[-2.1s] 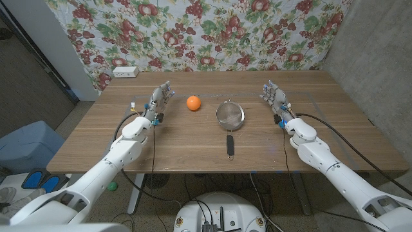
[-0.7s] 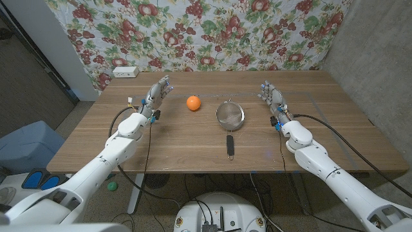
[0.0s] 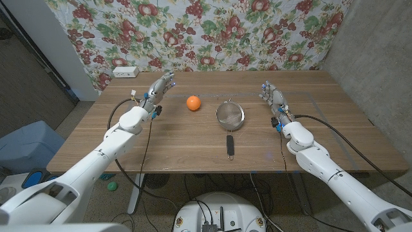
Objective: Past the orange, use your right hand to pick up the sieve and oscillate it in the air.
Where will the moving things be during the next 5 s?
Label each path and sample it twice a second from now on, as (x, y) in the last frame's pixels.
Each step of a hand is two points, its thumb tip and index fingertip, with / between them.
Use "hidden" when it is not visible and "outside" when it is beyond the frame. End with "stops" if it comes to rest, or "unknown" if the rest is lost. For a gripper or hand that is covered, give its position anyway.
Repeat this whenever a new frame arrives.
left robot hand: (173, 74)/(172, 72) (178, 73)/(174, 71) (182, 71)/(178, 69) (187, 70)/(183, 68) (192, 70)/(188, 67) (197, 70)/(193, 67) (201, 71)/(197, 67) (205, 72)/(201, 68) (209, 74)/(206, 68) (214, 75)/(211, 69) (218, 78)/(215, 71)

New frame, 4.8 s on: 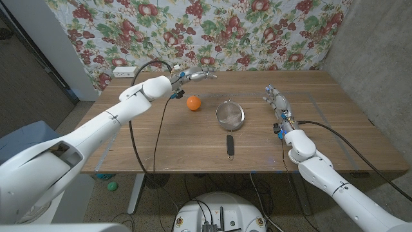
left robot hand: (216, 77)/(214, 70) (220, 81)/(218, 73) (222, 86)/(221, 78) (223, 91)/(222, 83) (223, 94)/(223, 87) (223, 96)/(224, 91) (224, 98)/(226, 94) (226, 100)/(228, 96) (228, 101)/(229, 98) stops
right robot hand: (269, 85)/(267, 88) (271, 86)/(268, 89) (272, 87)/(269, 90) (273, 88)/(270, 91) (274, 88)/(271, 91) (275, 88)/(272, 92) (277, 89)/(273, 92) (279, 90)/(275, 93) (280, 91)/(276, 94) stops

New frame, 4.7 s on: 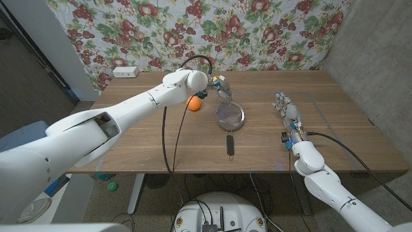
metal sieve with black handle: (230, 124) (226, 121) (221, 119) (220, 118) (222, 117) (223, 113) (223, 110) (223, 105) (225, 99) (229, 94) (234, 88)
left robot hand: (229, 102)/(230, 99) (230, 103)/(231, 99) (230, 103)/(232, 99) (230, 103)/(233, 98) (230, 100)/(233, 96) (230, 96)/(232, 92) (229, 91)/(231, 87) (229, 86)/(230, 82) (230, 79)/(232, 75) (234, 72)/(234, 69) (238, 66)/(237, 63)
right robot hand: (281, 92)/(277, 95) (283, 92)/(278, 95) (284, 92)/(279, 95) (285, 92)/(280, 95) (284, 91)/(280, 95) (284, 91)/(279, 94) (282, 92)/(279, 95) (281, 92)/(279, 96) (281, 93)/(278, 97) (277, 94)/(274, 99) (274, 95)/(270, 101)

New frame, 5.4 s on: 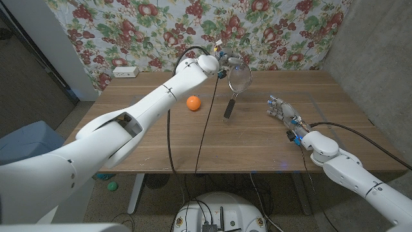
metal sieve with black handle: (237, 86) (241, 84) (243, 81) (245, 80) (246, 79) stops
left robot hand: (242, 63)/(240, 59) (245, 60)/(244, 56) (248, 57)/(246, 53) (249, 55)/(247, 52) (251, 54)/(249, 50) (253, 54)/(251, 50) (254, 55)/(252, 51) (255, 56)/(254, 52) (256, 57)/(255, 53) stops
right robot hand: (271, 96)/(268, 102) (268, 97)/(264, 102) (263, 97)/(259, 102) (259, 97)/(256, 102) (254, 98)/(251, 102) (250, 98)/(247, 101) (245, 98)/(243, 100) (243, 97)/(240, 100) (241, 97)/(239, 100) (238, 98)/(236, 100) (237, 97)/(233, 100)

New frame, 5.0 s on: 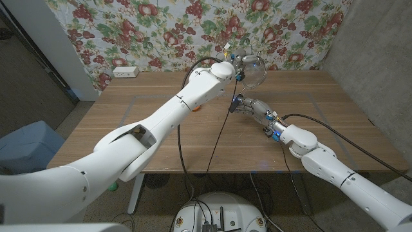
metal sieve with black handle: (249, 79) (251, 80) (252, 80) (254, 81) (254, 81) (255, 82) (255, 83) (255, 84) (253, 85) (250, 87) (246, 89)
left robot hand: (257, 59)/(257, 54) (257, 59)/(257, 54) (257, 59)/(256, 55) (256, 59)/(256, 55) (255, 59)/(255, 55) (254, 60)/(253, 53) (253, 61)/(251, 52) (252, 61)/(248, 51) (253, 60)/(242, 48) (243, 58)/(230, 49) (228, 60)/(217, 54)
right robot hand: (237, 97)/(233, 100) (237, 98)/(236, 101) (237, 99)/(239, 102) (238, 100)/(242, 103) (240, 100)/(243, 105) (242, 101)/(245, 107) (244, 101)/(246, 107) (244, 102)/(246, 108) (243, 103)/(246, 109) (241, 106)/(245, 112) (240, 108)/(245, 114)

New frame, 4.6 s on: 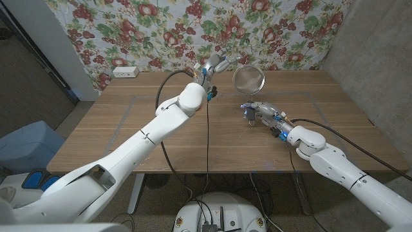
metal sieve with black handle: (249, 87) (246, 89) (242, 91) (241, 94) (241, 94) (243, 88) (246, 80) (250, 72) (249, 78) (246, 86) (246, 93)
left robot hand: (240, 58)/(228, 50) (225, 61)/(214, 55) (210, 63)/(200, 60) (201, 65)/(192, 62) (198, 66)/(190, 64) (197, 66)/(189, 65) stops
right robot hand: (241, 106)/(245, 113) (240, 109)/(245, 114) (240, 111)/(246, 116) (240, 114)/(247, 118) (242, 113)/(249, 117) (244, 107)/(251, 112) (246, 100)/(254, 105) (248, 93)/(256, 99) (248, 97)/(256, 102) (248, 104)/(256, 108) (248, 110)/(257, 113)

